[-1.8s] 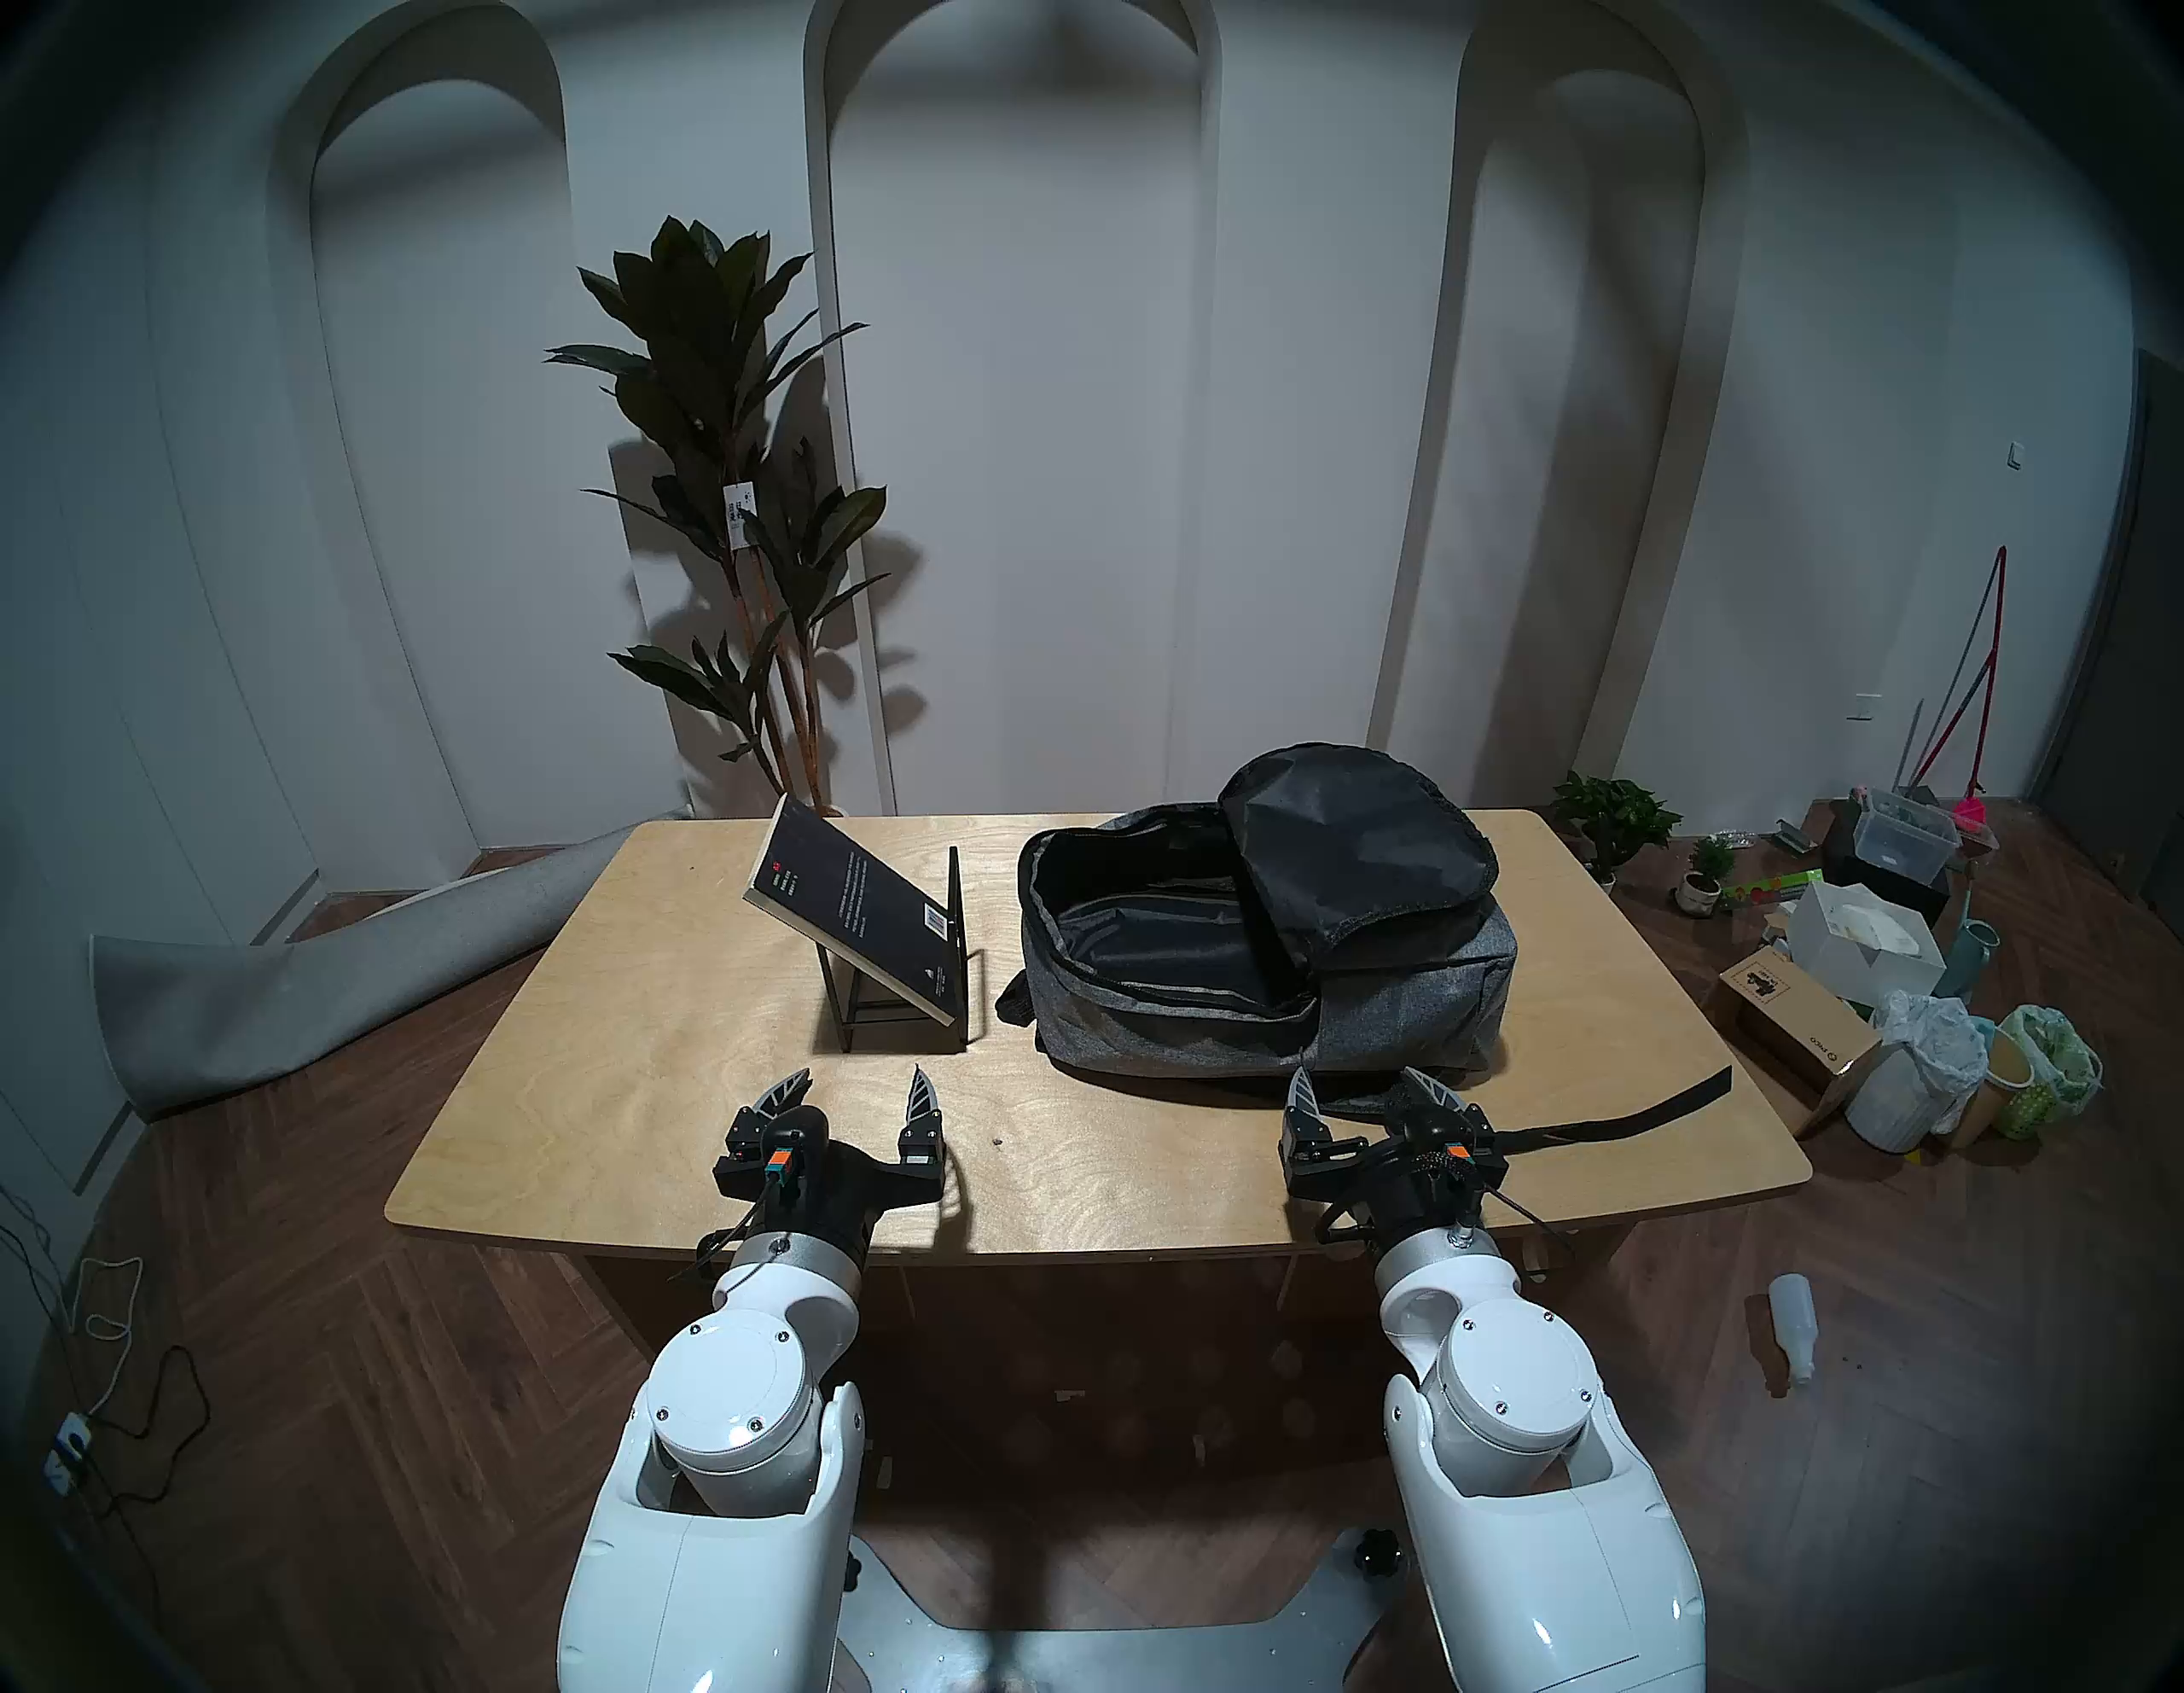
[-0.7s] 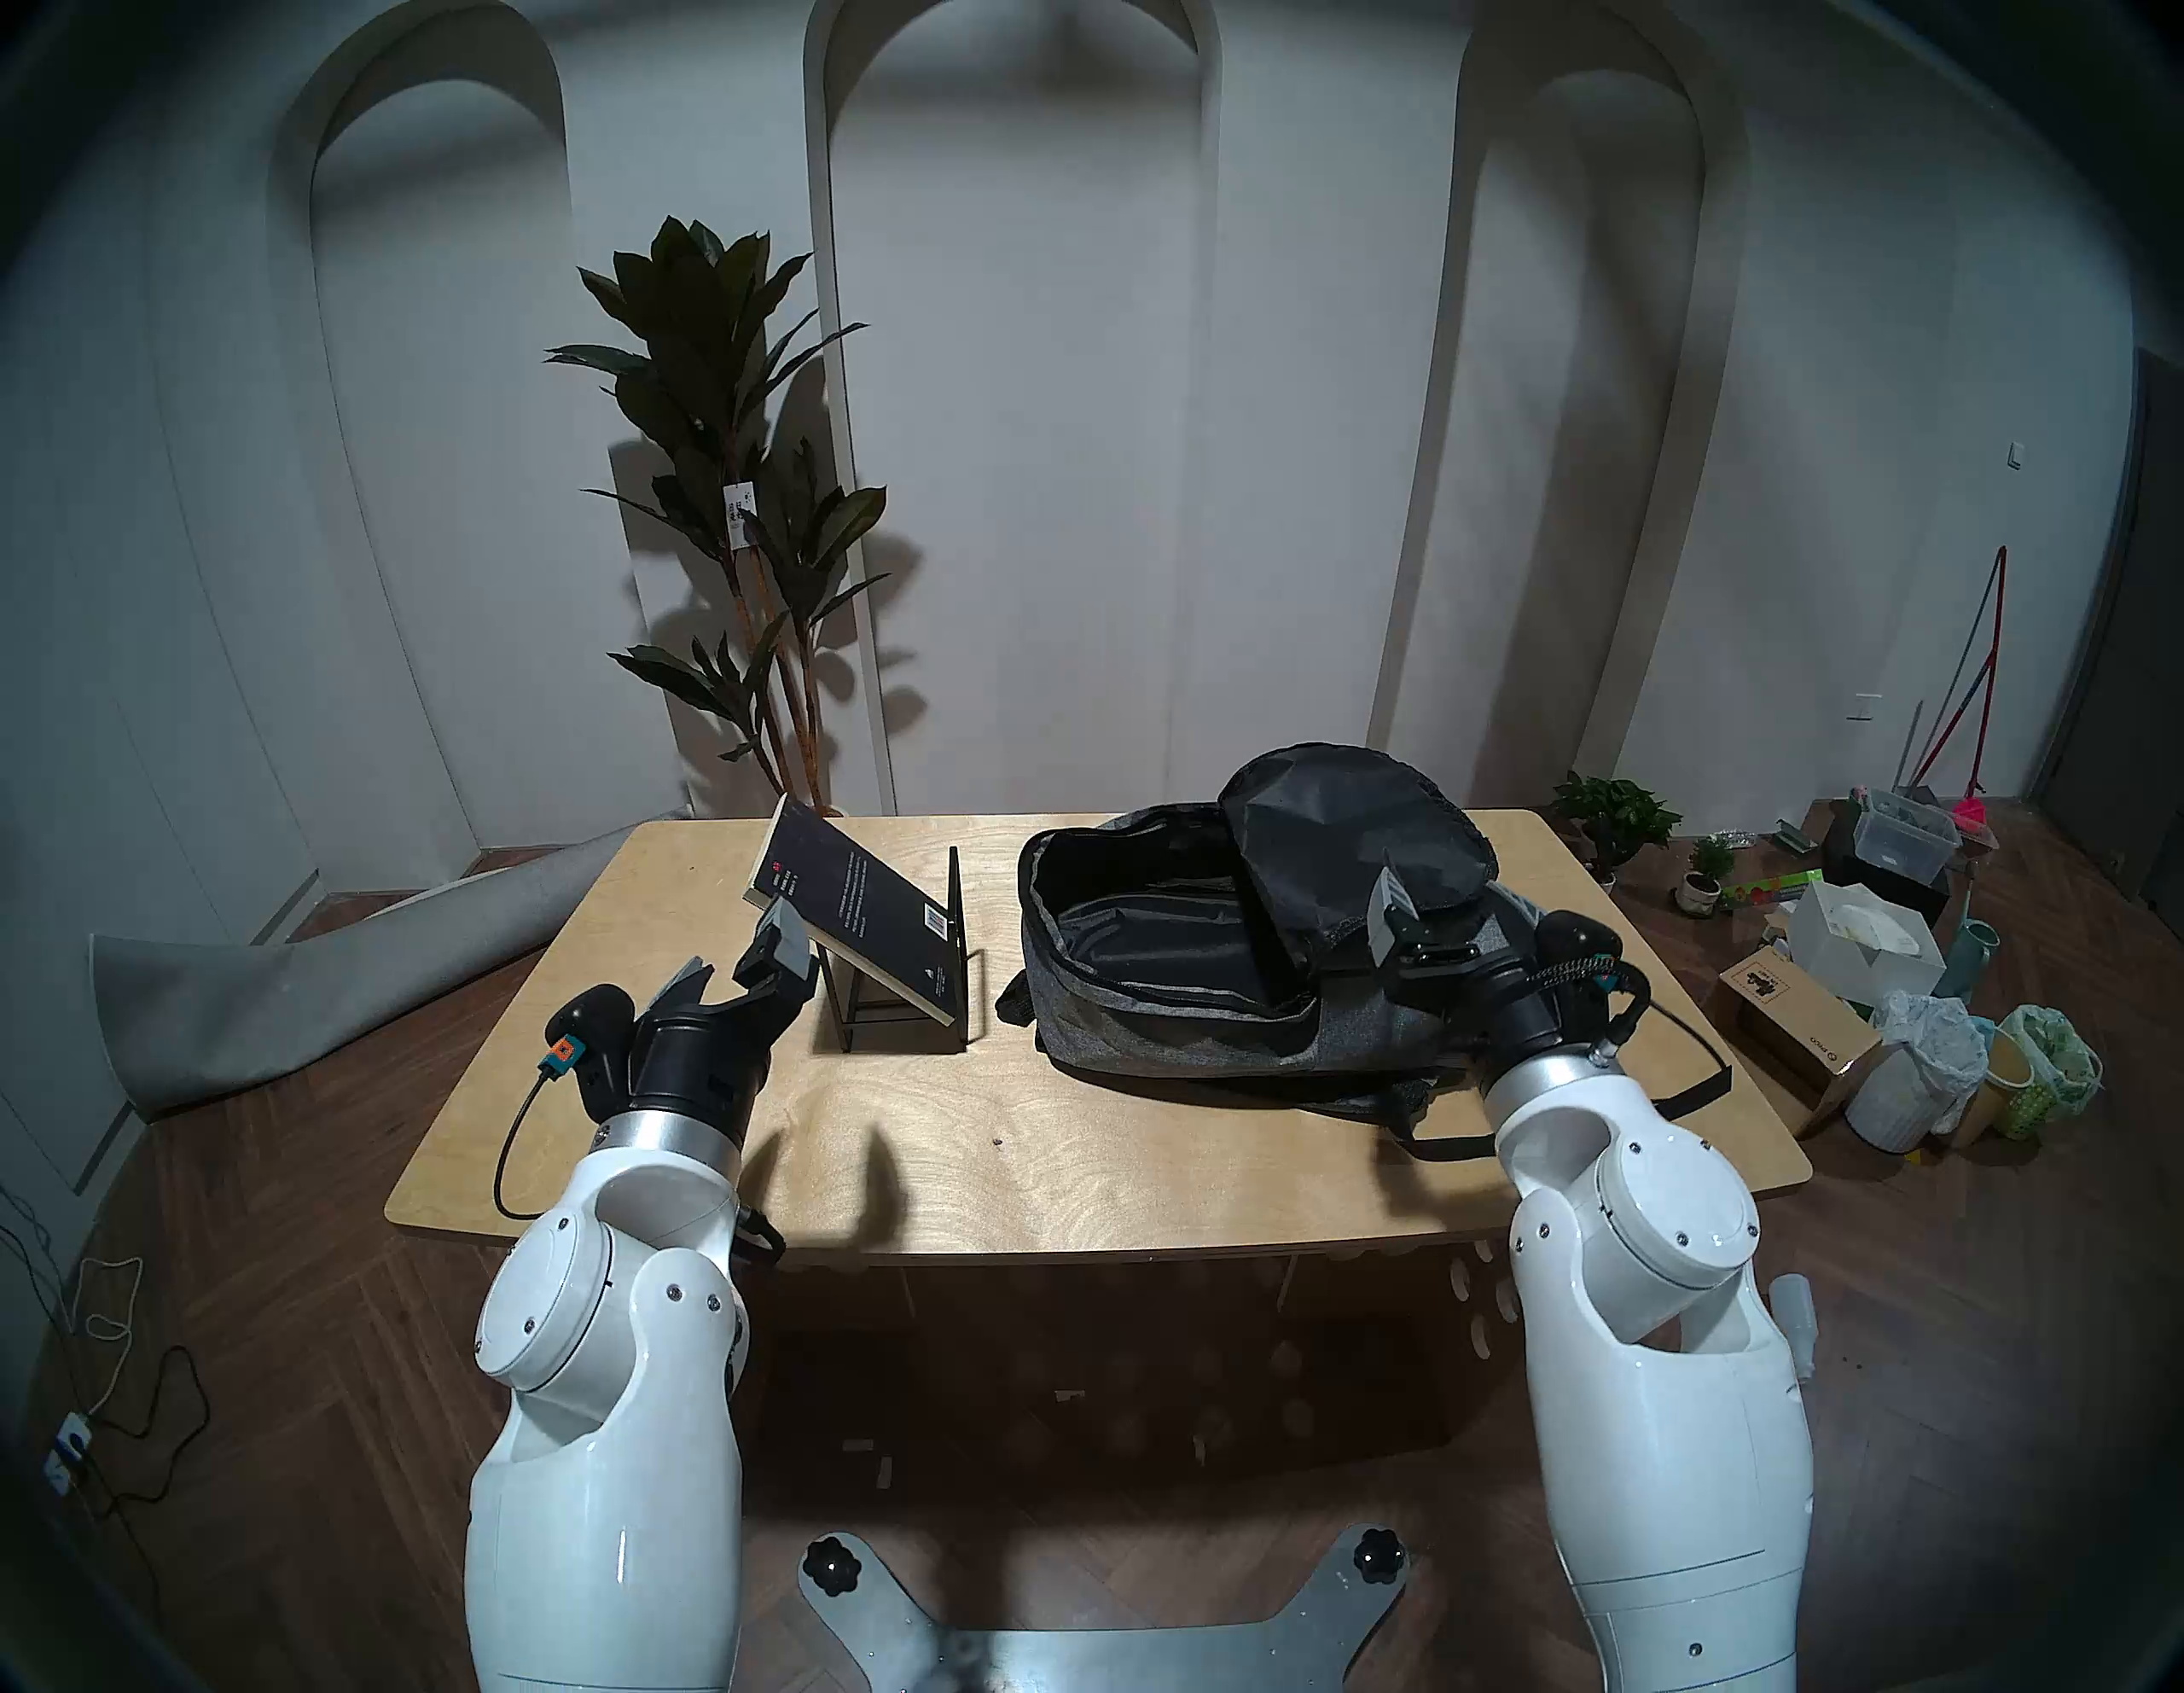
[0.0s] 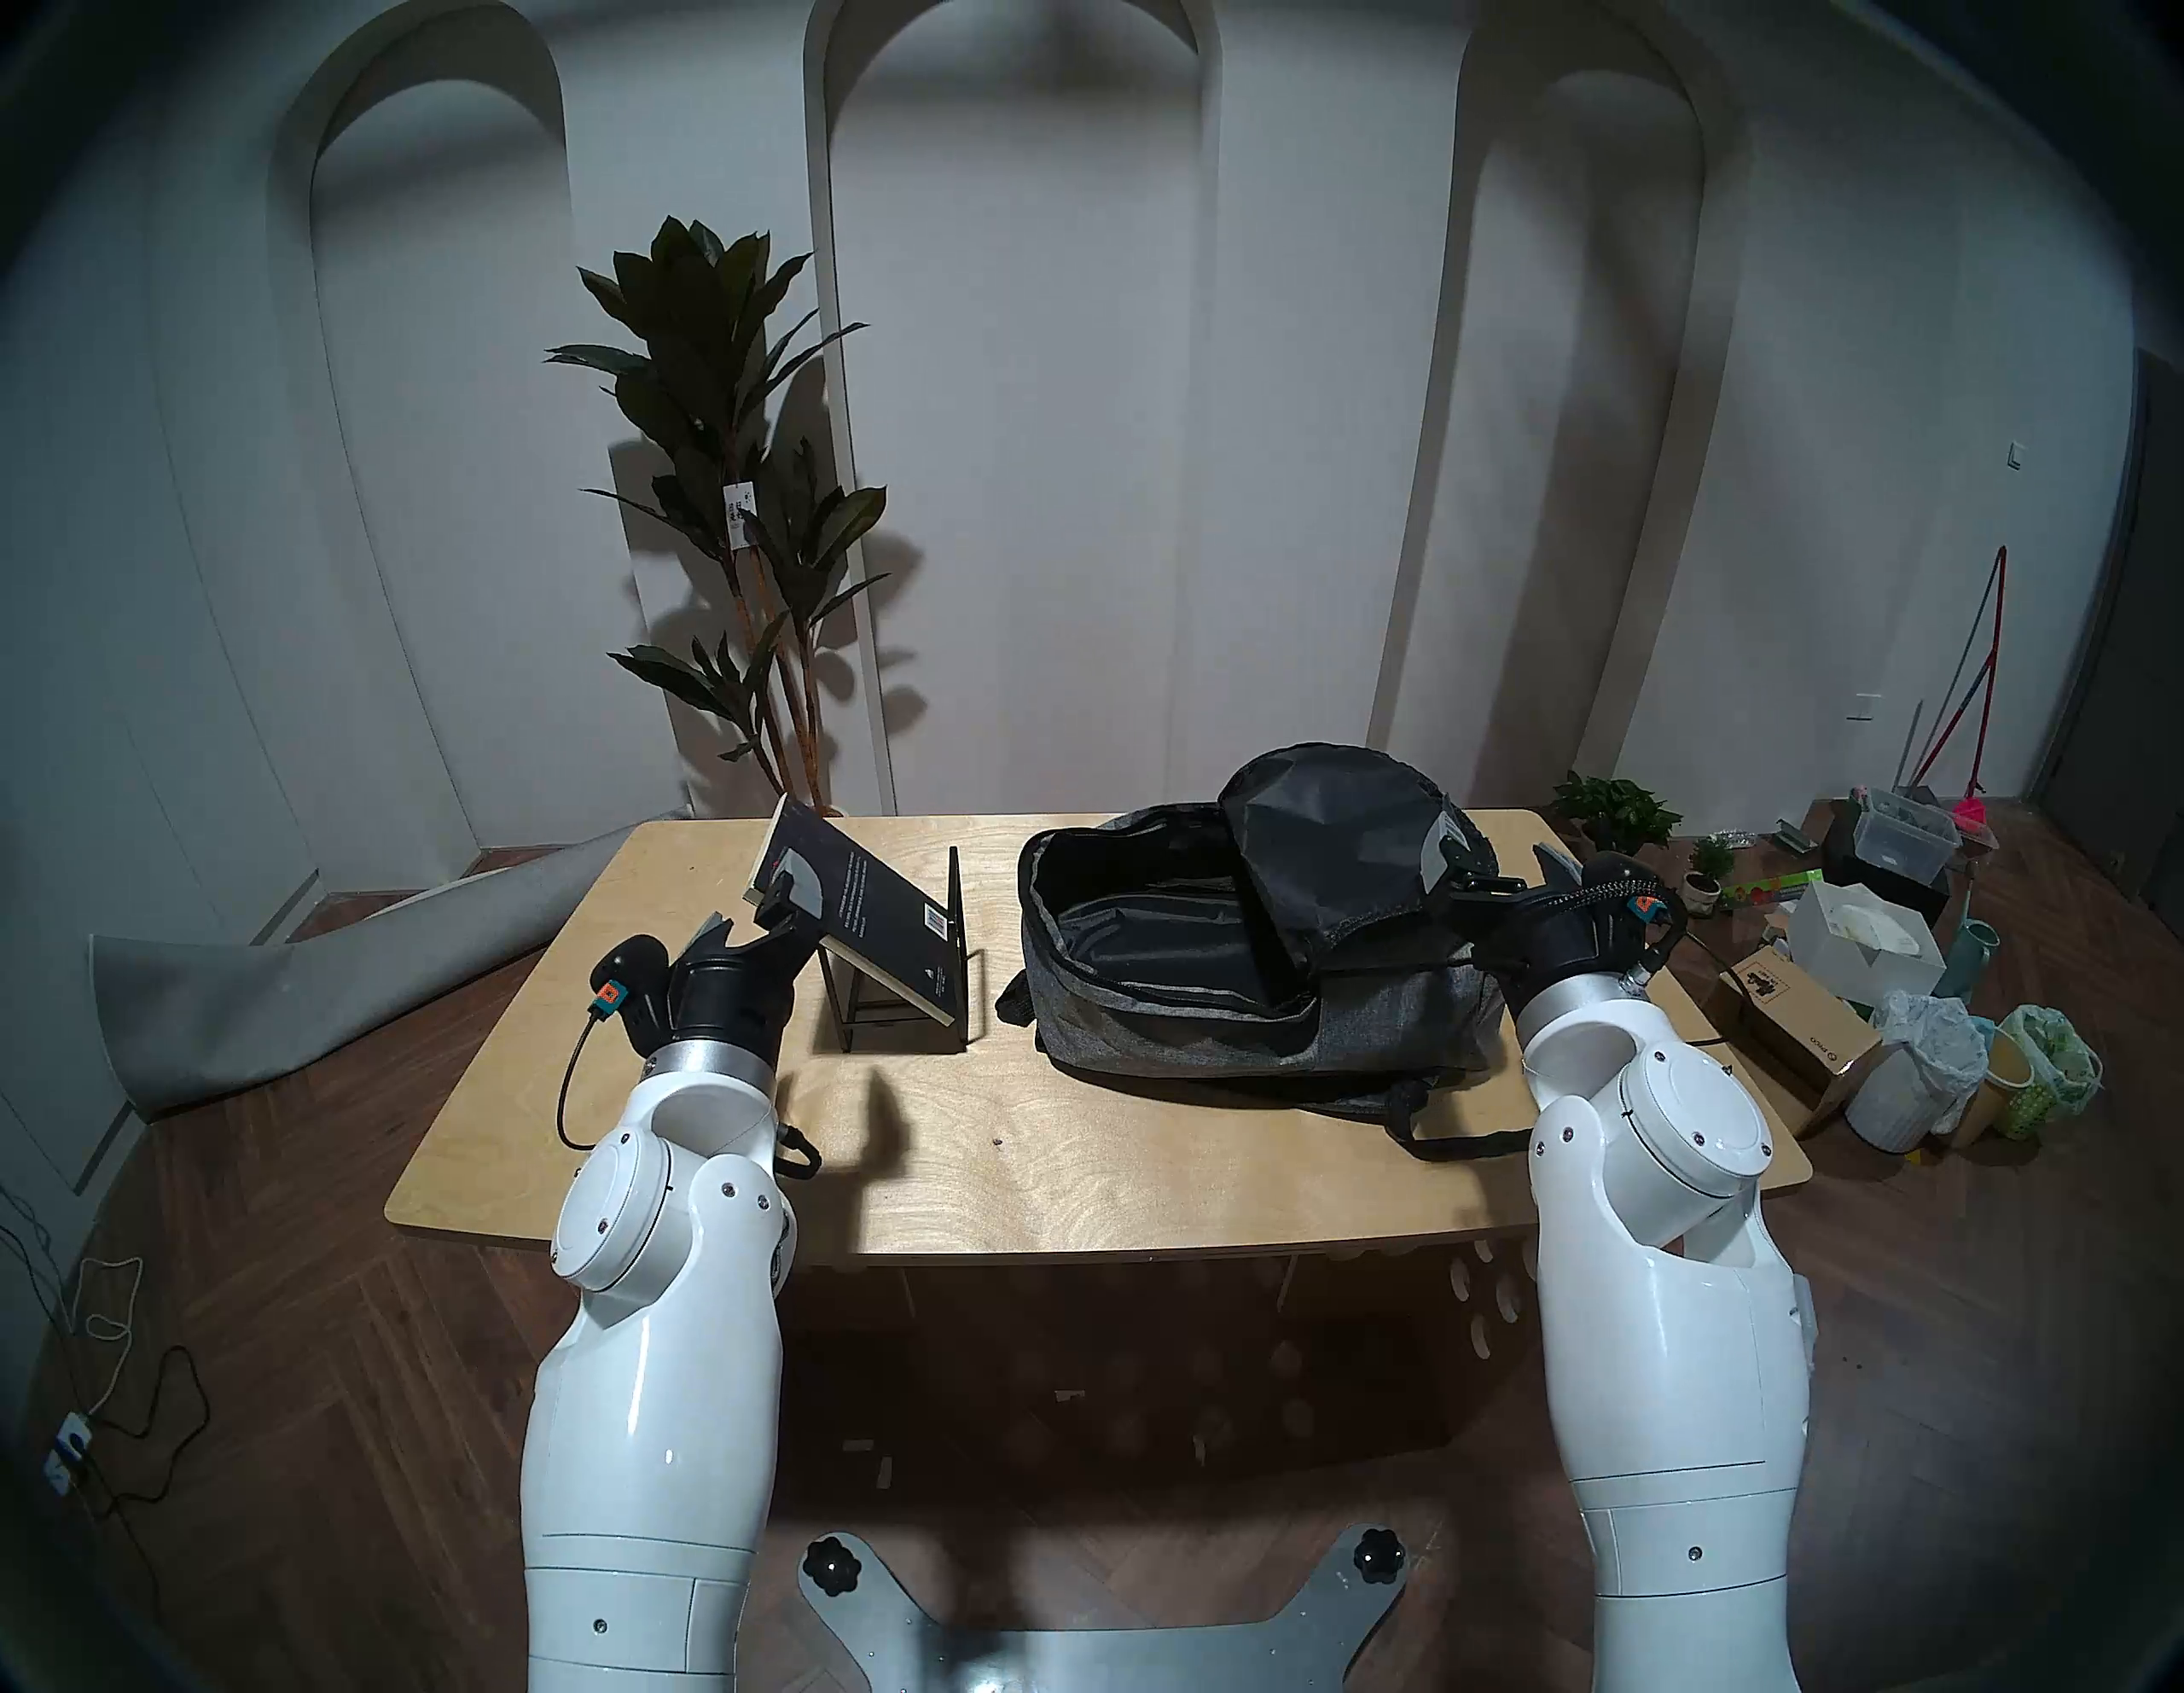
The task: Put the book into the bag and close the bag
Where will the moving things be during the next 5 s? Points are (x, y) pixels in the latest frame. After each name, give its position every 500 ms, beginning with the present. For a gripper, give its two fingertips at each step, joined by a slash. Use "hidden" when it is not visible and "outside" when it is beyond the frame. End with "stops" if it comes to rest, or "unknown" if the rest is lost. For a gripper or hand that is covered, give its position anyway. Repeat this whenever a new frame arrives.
black book: (857, 911) (857, 911) (857, 911) (857, 911) (857, 911) (857, 911) (860, 908) (864, 904) (866, 891) (858, 852) (846, 777)
robot's left gripper: (711, 915)/(780, 857) (732, 898)/(809, 851) (740, 875)/(821, 834) (740, 855)/(816, 810) (754, 878)/(825, 830) (787, 892)/(856, 845) (779, 875)/(848, 827) (794, 875)/(828, 851) (810, 863)/(820, 856) (804, 811)/(814, 804) (766, 727)/(775, 718)
robot's right gripper: (1521, 839)/(1430, 812) (1524, 829)/(1434, 800) (1535, 829)/(1445, 799) (1544, 830)/(1454, 798) (1552, 834)/(1462, 800) (1566, 840)/(1475, 805) (1585, 848)/(1495, 813) (1586, 850)/(1495, 816) (1579, 851)/(1489, 819) (1578, 851)/(1488, 819) (1618, 836)/(1527, 800)

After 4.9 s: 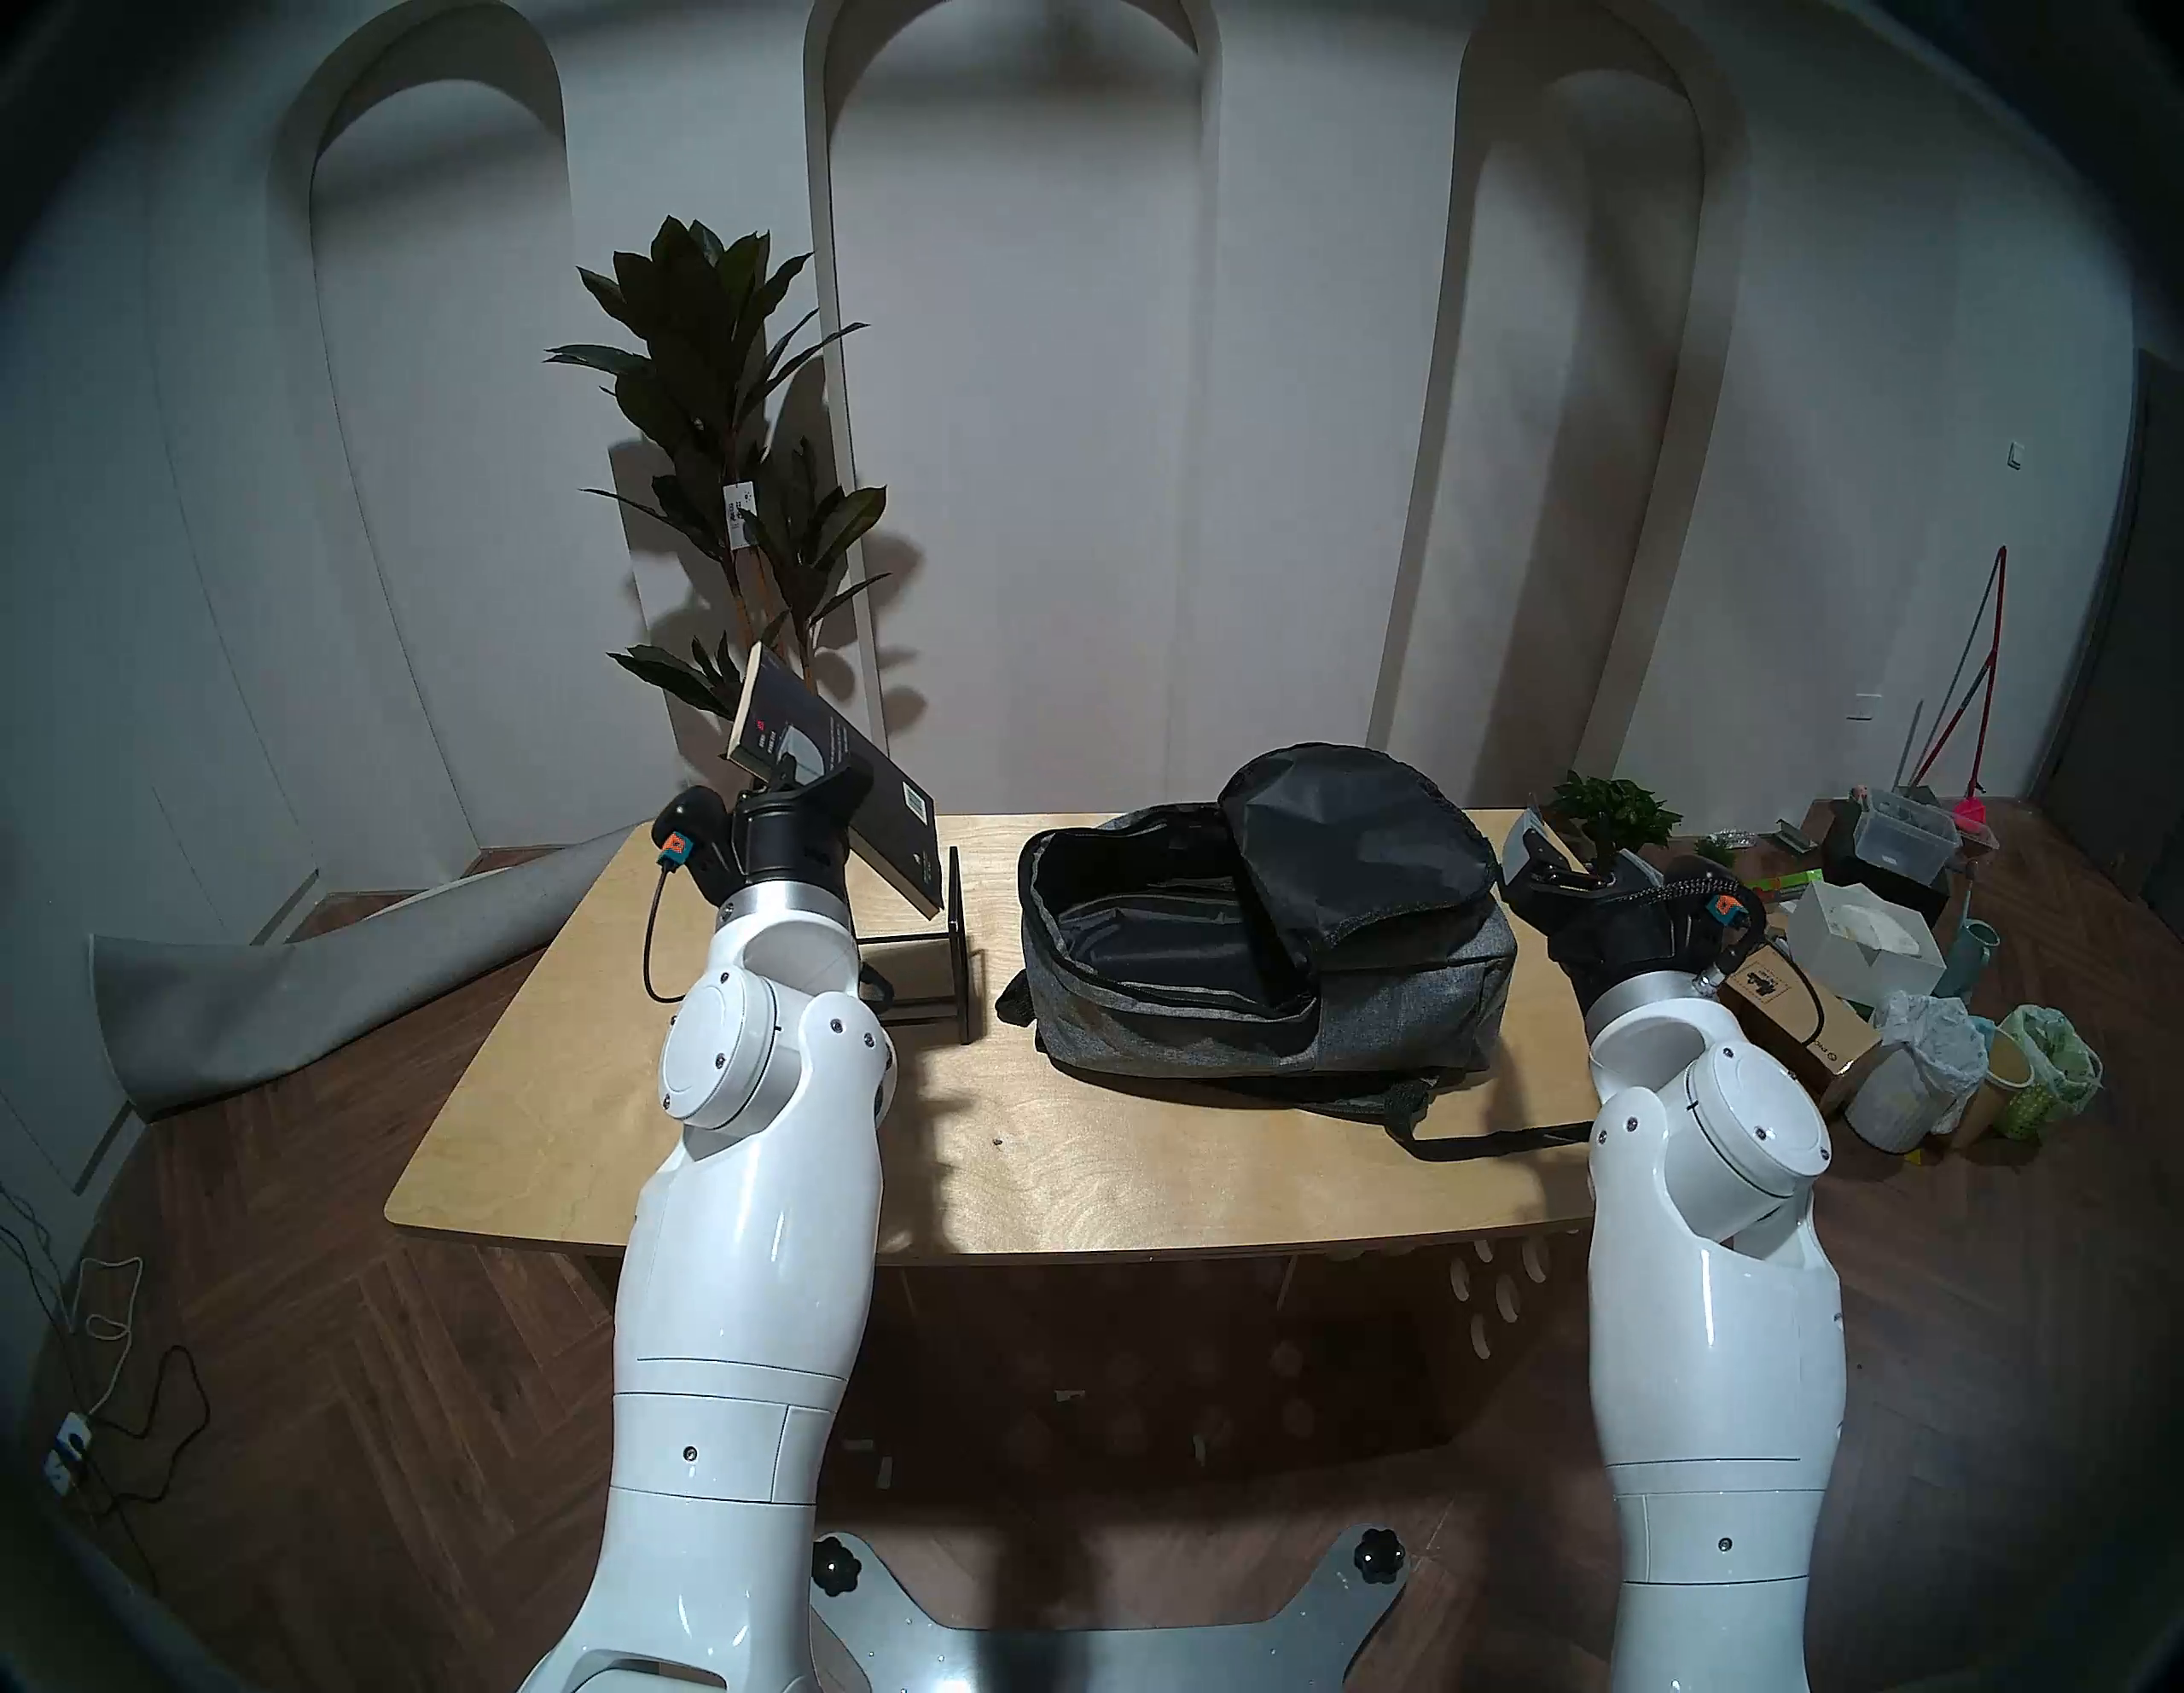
black book: (836, 778) (884, 772) (951, 785) (1011, 794) (1054, 792) (1074, 811) (1098, 838) (1124, 875) (1147, 901) (1167, 915) (1171, 925)
robot's left gripper: (771, 742)/(779, 734) (814, 713)/(822, 703) (892, 716)/(901, 707) (955, 726)/(964, 716) (999, 733)/(1009, 725) (1022, 751)/(1031, 742) (1053, 779)/(1062, 770) (1085, 812)/(1092, 803) (1117, 847)/(1124, 839) (1135, 864)/(1141, 856) (1117, 912)/(1170, 841)
robot's right gripper: (1602, 845)/(1513, 809) (1674, 819)/(1581, 791) (1638, 808)/(1555, 794) (1686, 810)/(1615, 801) (1710, 793)/(1641, 790) (1706, 772)/(1636, 775) (1717, 757)/(1645, 761) (1700, 750)/(1627, 757) (1695, 744)/(1622, 755) (1713, 733)/(1638, 744) (1710, 722)/(1633, 730)

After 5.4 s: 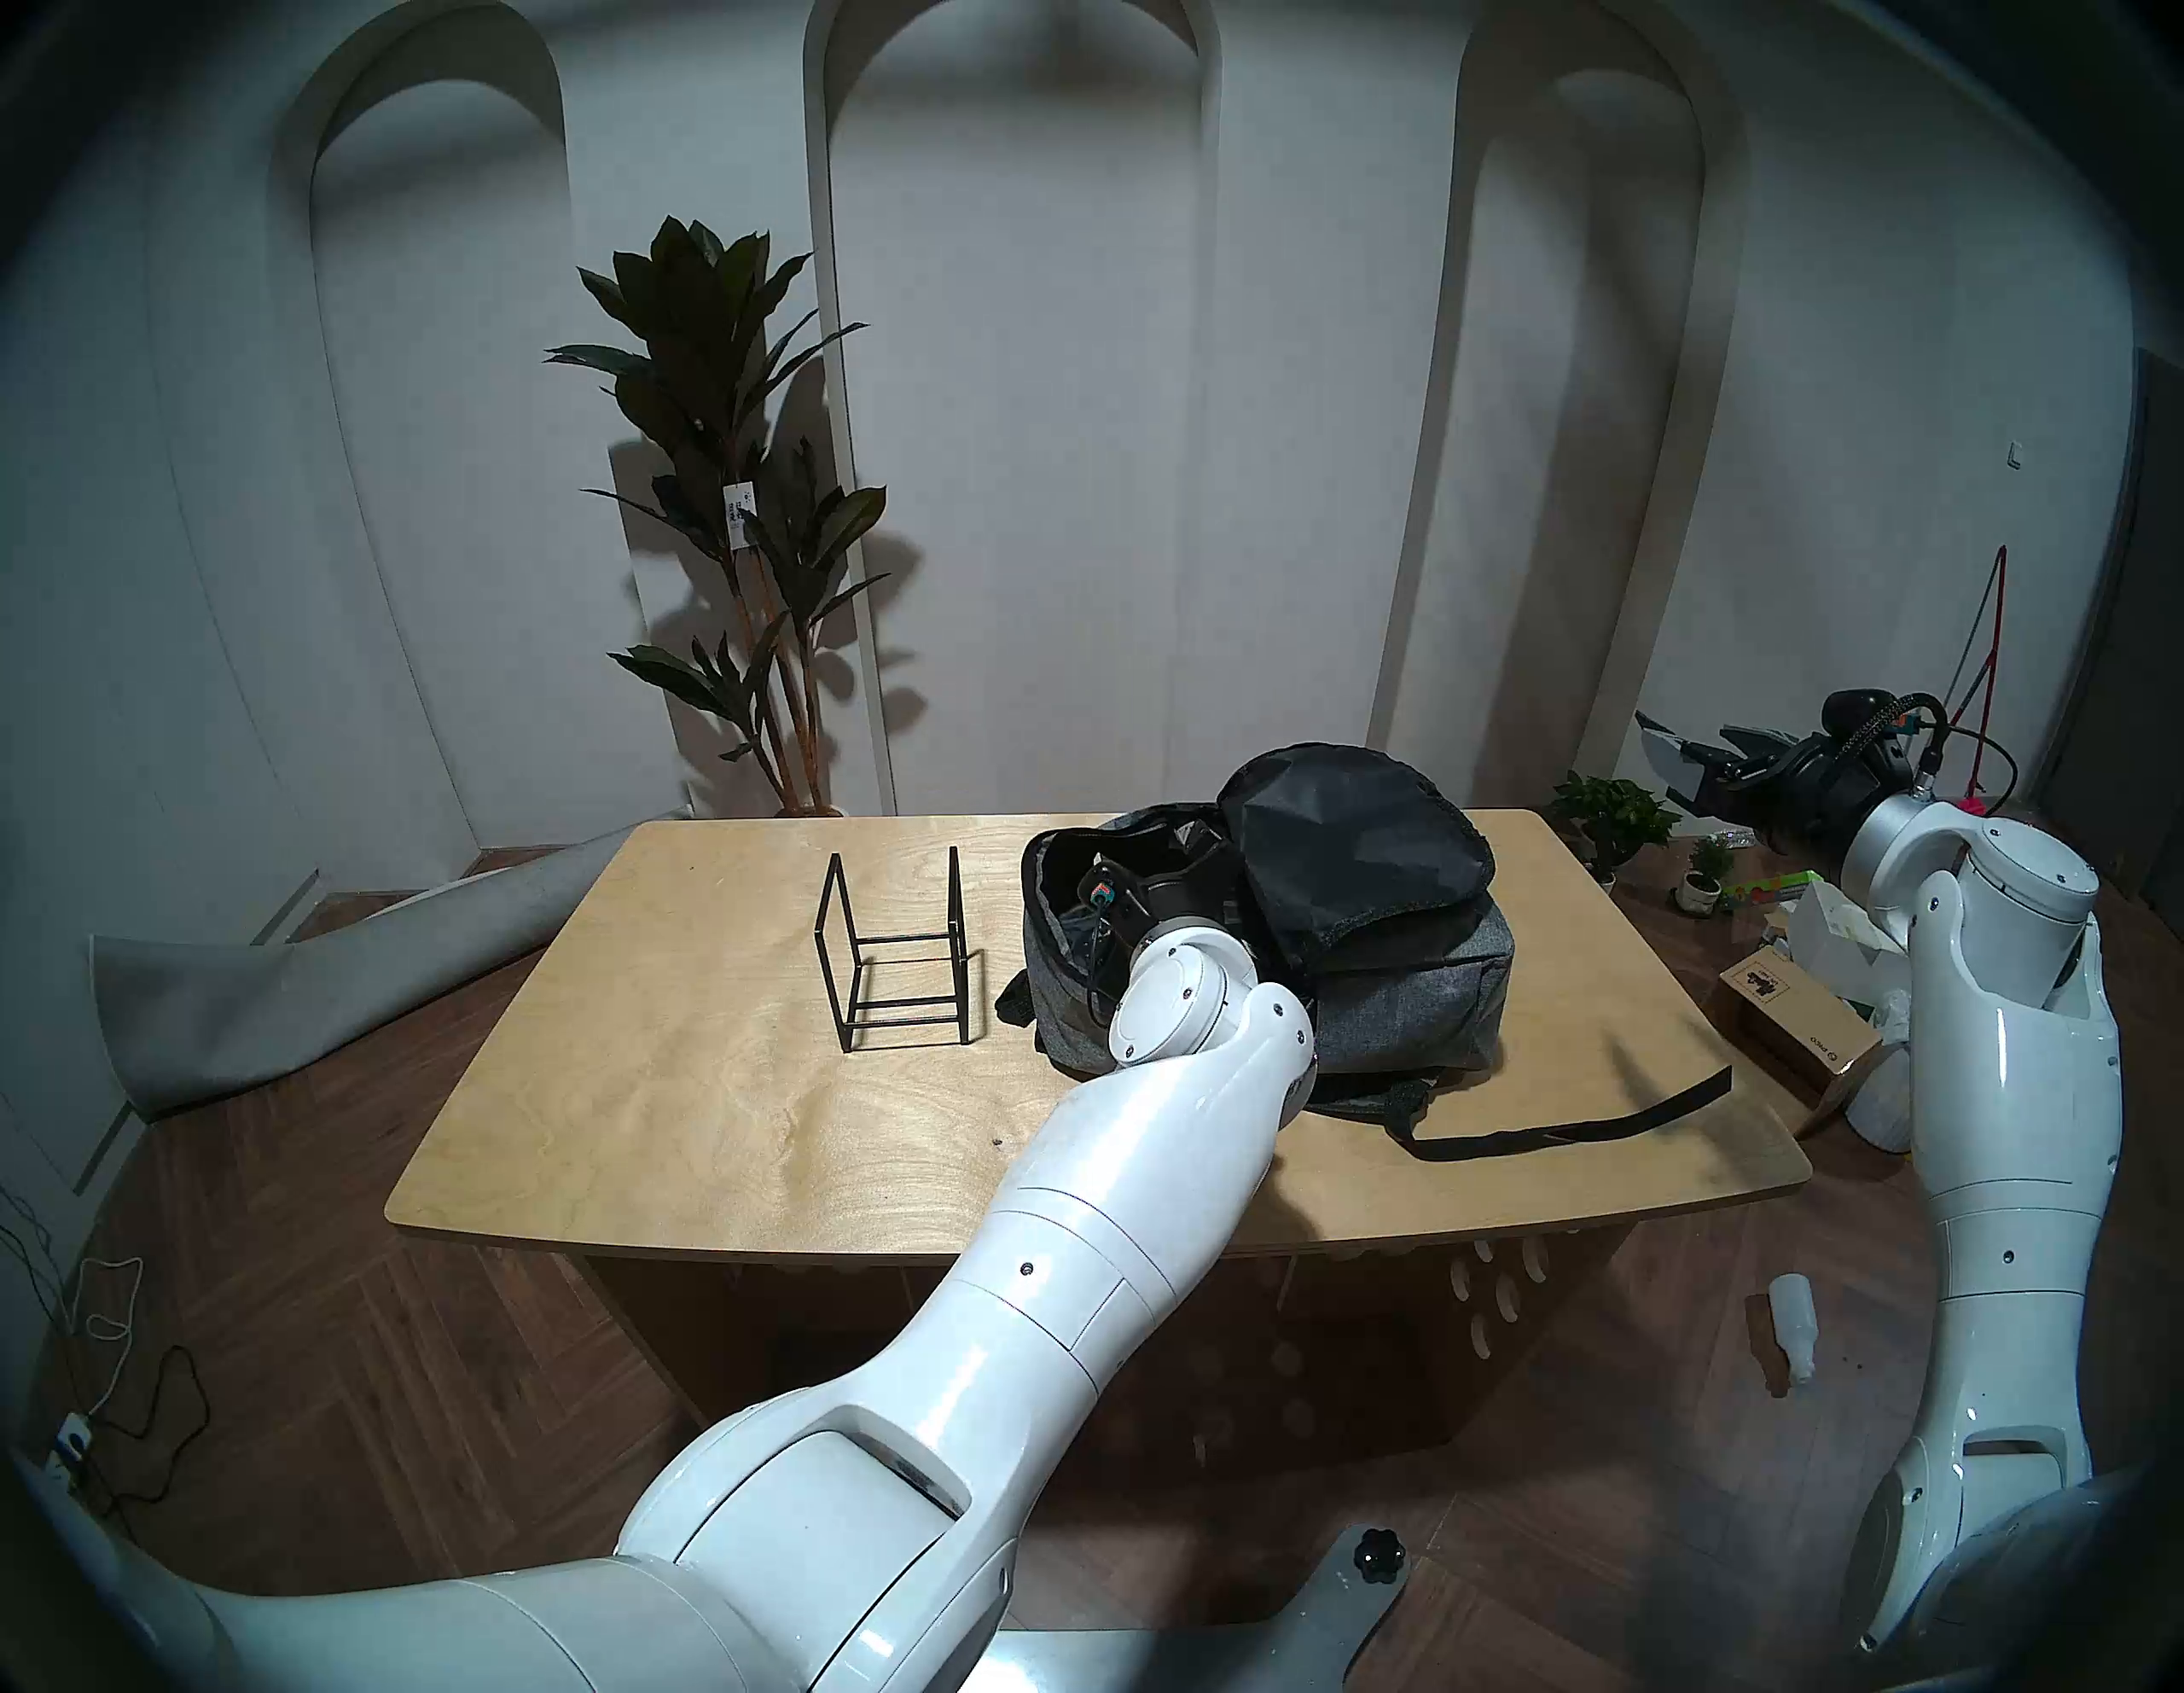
robot's left gripper: (1109, 903)/(1170, 836) (1097, 896)/(1184, 860) (1114, 857)/(1205, 855) (1120, 834)/(1209, 838) (1124, 803)/(1217, 802) (1019, 724)/(1118, 703) (881, 716)/(982, 685) (795, 723)/(903, 699) (806, 720)/(922, 716) (836, 740)/(953, 757) (840, 790)/(947, 816)
robot's right gripper: (1707, 722)/(1630, 728) (1705, 723)/(1629, 727) (1723, 727)/(1649, 727) (1726, 737)/(1654, 735) (1682, 743)/(1612, 736) (1620, 766)/(1552, 757) (1573, 823)/(1504, 809) (1545, 856)/(1474, 839) (1517, 866)/(1444, 844) (1499, 863)/(1424, 834) (1484, 857)/(1409, 818)

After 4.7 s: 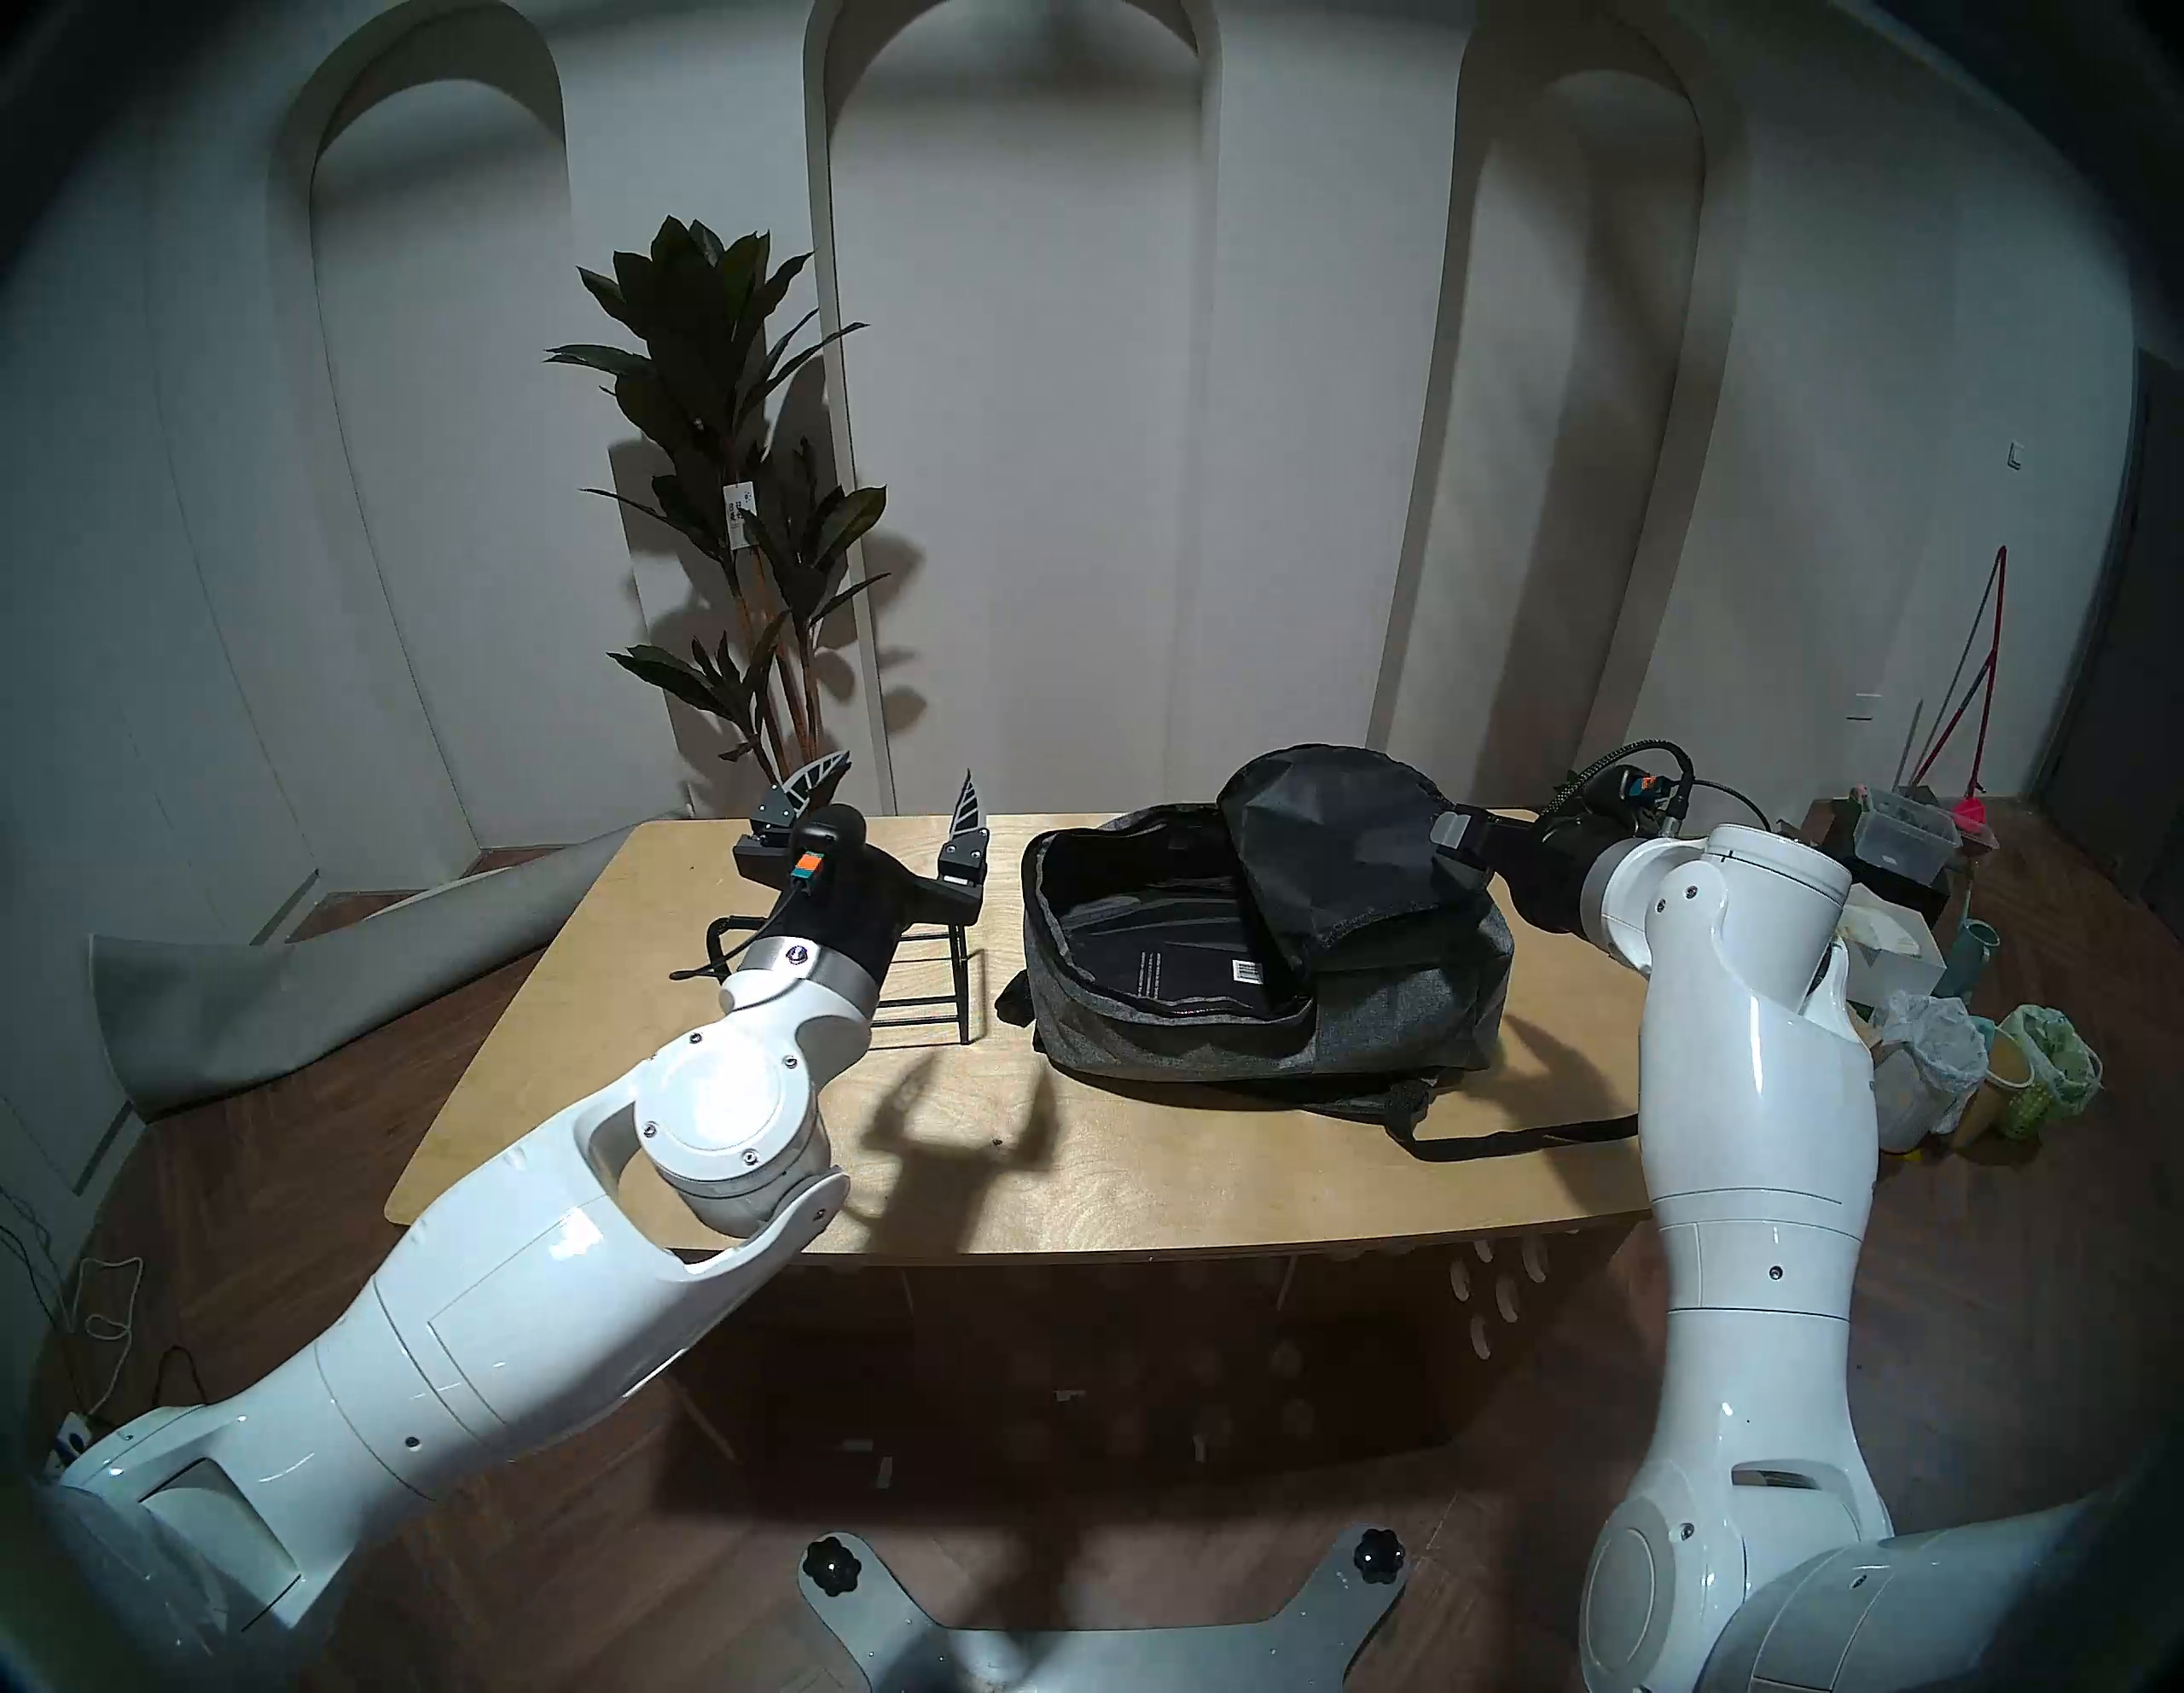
robot's left gripper: (842, 758)/(957, 782) (838, 801)/(942, 826) (835, 816)/(937, 839) (835, 823)/(936, 844) (834, 824)/(934, 843) (824, 819)/(925, 834) (794, 825)/(894, 833) (764, 823)/(864, 827) (734, 812)/(832, 815) (740, 793)/(841, 800) (747, 768)/(844, 789)
robot's right gripper: (1498, 860)/(1423, 826) (1464, 856)/(1390, 816) (1434, 847)/(1361, 805) (1406, 841)/(1333, 800) (1359, 812)/(1355, 810) (1264, 775)/(1260, 774) (1156, 796)/(1151, 796) (1046, 840)/(1021, 843) (1081, 786)/(986, 795) (1215, 778)/(1125, 774) (1228, 752)/(1142, 743)

